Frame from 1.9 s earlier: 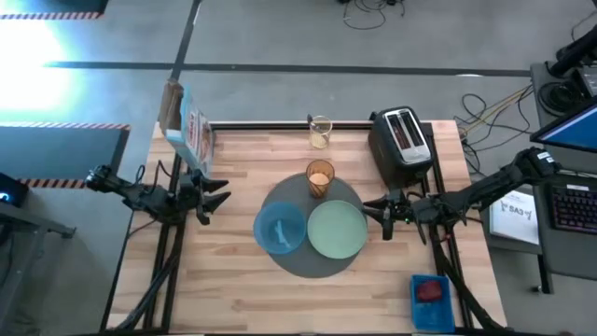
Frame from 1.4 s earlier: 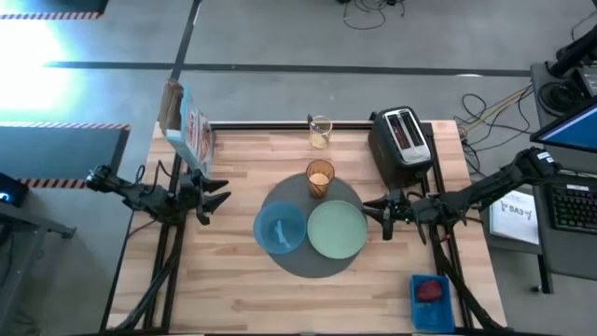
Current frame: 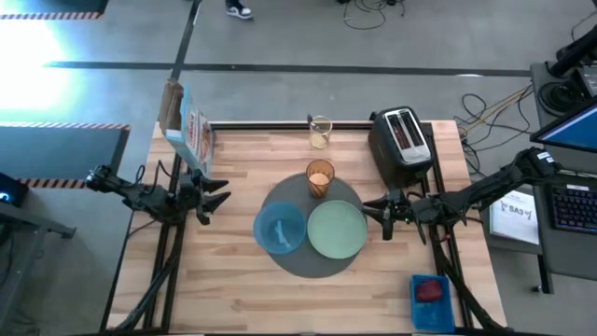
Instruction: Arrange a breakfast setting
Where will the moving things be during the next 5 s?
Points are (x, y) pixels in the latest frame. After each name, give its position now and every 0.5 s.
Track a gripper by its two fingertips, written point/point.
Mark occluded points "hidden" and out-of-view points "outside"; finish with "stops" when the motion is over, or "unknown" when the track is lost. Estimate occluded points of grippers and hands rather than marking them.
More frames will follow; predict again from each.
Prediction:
robot's left gripper: (229, 183)/(231, 193) (229, 183)/(231, 193) (229, 183)/(231, 193) (229, 183)/(231, 193) (229, 183)/(231, 194) (222, 173)/(224, 182) (221, 155)/(229, 164) (223, 163)/(236, 175) (217, 174)/(232, 183) (197, 174)/(215, 181) (186, 168)/(207, 172)

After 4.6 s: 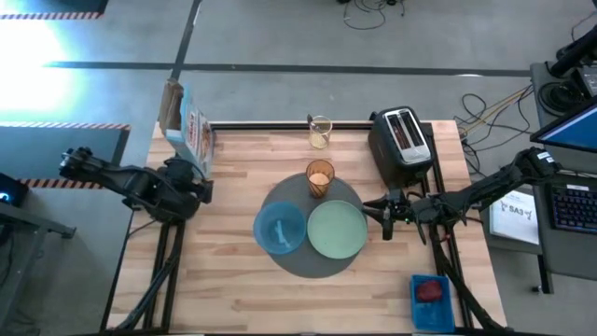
light blue cereal box: (188, 131) (188, 131) (188, 131) (188, 131) (188, 131) (188, 130) (184, 129) (185, 128) (193, 125) (211, 122) (232, 141)
robot's left gripper: (193, 174)/(212, 181) (185, 167)/(206, 170) (180, 164)/(202, 165) (181, 159)/(202, 159) (186, 160)/(206, 157) (184, 153)/(204, 150) (181, 149)/(200, 145) (181, 150)/(195, 146) (193, 142)/(200, 141) (204, 133)/(212, 133) (220, 150)/(227, 155)

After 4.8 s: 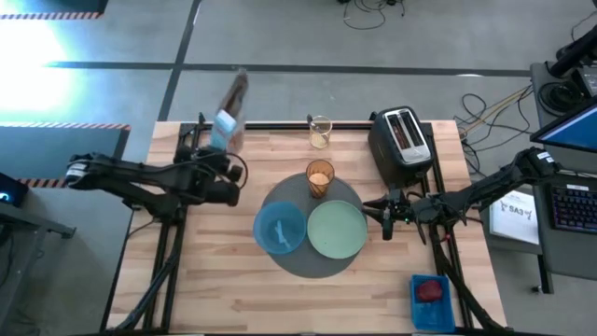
light blue cereal box: (227, 126) (241, 162) (222, 196) (204, 232) (198, 259) (210, 253) (217, 251) (222, 245) stops
robot's left gripper: (216, 142)/(224, 146) (218, 169)/(224, 175) (209, 194)/(212, 202) (194, 224)/(197, 231) (192, 247)/(195, 254) (205, 241)/(208, 248) (211, 236)/(215, 241) (216, 230)/(221, 233) stops

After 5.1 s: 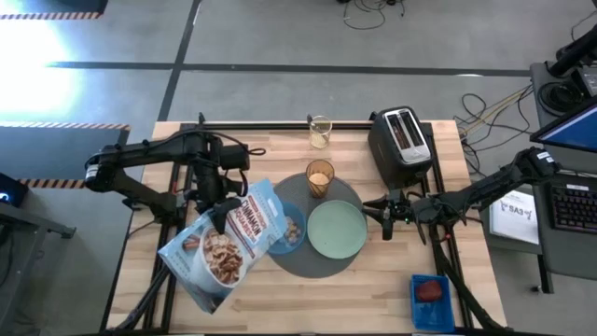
light blue cereal box: (223, 245) (224, 246) (224, 247) (226, 249) (228, 247) (229, 244) (229, 243) (232, 239) (235, 236) (235, 238) (233, 243)
robot's left gripper: (215, 231)/(221, 234) (216, 233)/(221, 235) (217, 233)/(223, 235) (220, 234)/(227, 235) (221, 232)/(227, 233) (223, 227)/(229, 228) (222, 228)/(229, 229) (224, 225)/(231, 225) (224, 225)/(231, 225) (224, 226)/(230, 226) (221, 232)/(226, 231)

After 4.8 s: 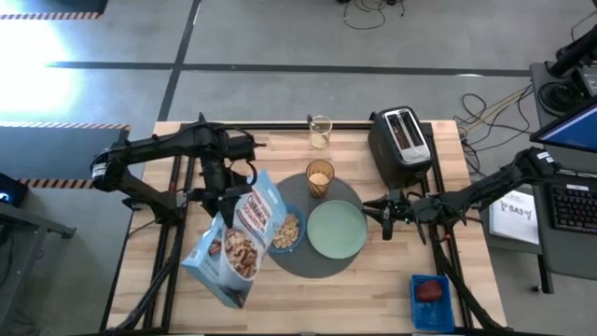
light blue cereal box: (234, 240) (230, 247) (229, 251) (228, 256) (228, 257) (230, 253) (232, 248) (240, 238) (240, 206) (223, 189) (213, 190)
robot's left gripper: (222, 229)/(228, 229) (220, 234)/(225, 234) (218, 236)/(224, 235) (217, 239)/(223, 239) (216, 242)/(222, 242) (220, 240)/(225, 241) (219, 237)/(225, 238) (220, 238)/(224, 240) (214, 216)/(217, 219) (204, 180)/(207, 184) (198, 189)/(201, 192)

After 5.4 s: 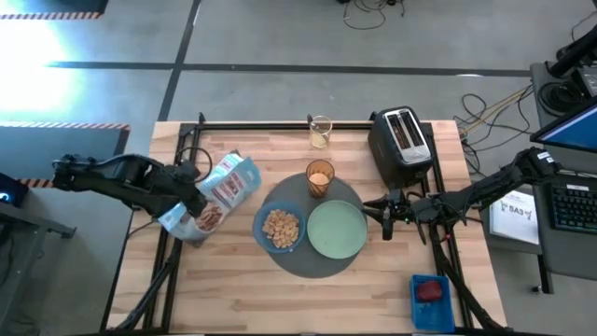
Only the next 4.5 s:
light blue cereal box: (210, 198) (209, 201) (208, 203) (210, 201) (209, 203) (204, 220) (206, 245) (217, 246) (227, 234) (231, 234)
robot's left gripper: (201, 194)/(204, 197) (204, 198)/(208, 202) (197, 202)/(205, 210) (202, 205)/(203, 206) (203, 204)/(204, 206) (192, 221)/(193, 222) (200, 236)/(202, 238) (215, 233)/(217, 234) (225, 220)/(227, 220) (229, 218)/(231, 218)

